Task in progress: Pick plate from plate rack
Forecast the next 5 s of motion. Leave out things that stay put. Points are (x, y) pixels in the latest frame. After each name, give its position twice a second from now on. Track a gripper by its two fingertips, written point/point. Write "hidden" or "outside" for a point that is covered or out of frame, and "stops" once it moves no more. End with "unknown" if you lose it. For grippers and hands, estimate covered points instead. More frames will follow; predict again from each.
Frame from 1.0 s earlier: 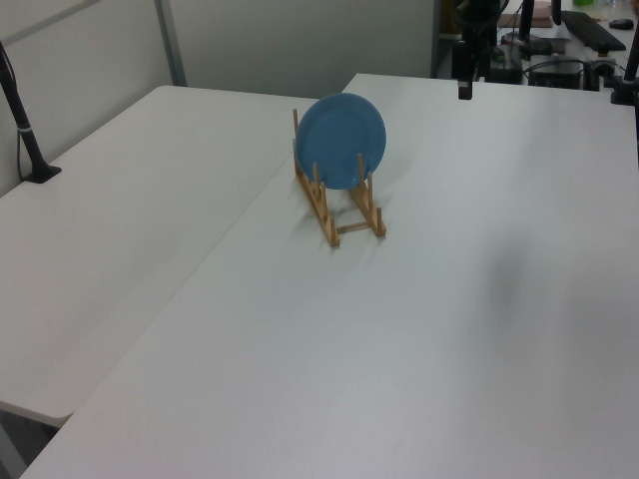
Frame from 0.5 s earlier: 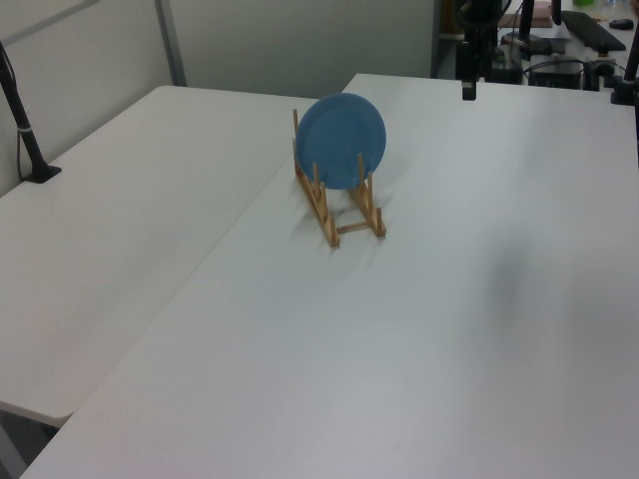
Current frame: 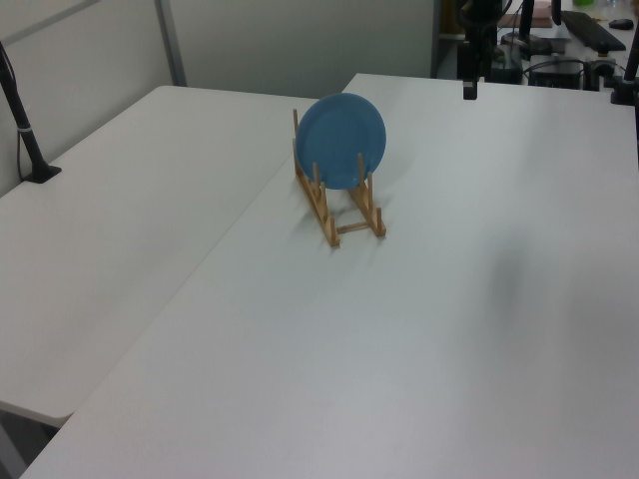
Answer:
blue plate: (340, 141) (340, 141) (340, 141) (340, 141) (341, 140) (342, 138) (342, 127) (346, 83) (346, 71) (375, 124) (446, 197)
gripper: (484, 77)/(470, 98) (450, 67)/(438, 90) (404, 73)/(393, 93) (383, 89)/(376, 102) (379, 101)/(372, 111) (375, 104)/(373, 108) (375, 99)/(374, 101) (377, 50)/(376, 51) (378, 41)/(377, 43) (407, 94)/(406, 95) (452, 159)/(452, 161)

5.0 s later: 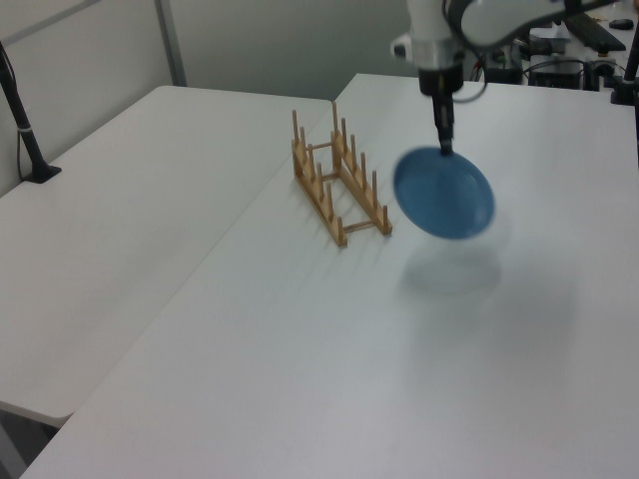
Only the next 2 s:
blue plate: (443, 193) (474, 245) (486, 271) (488, 277) (488, 277)
gripper: (448, 153)/(448, 154) (469, 208)/(470, 209) (474, 241)/(476, 243) (457, 189)/(462, 206) (473, 93)/(462, 117)

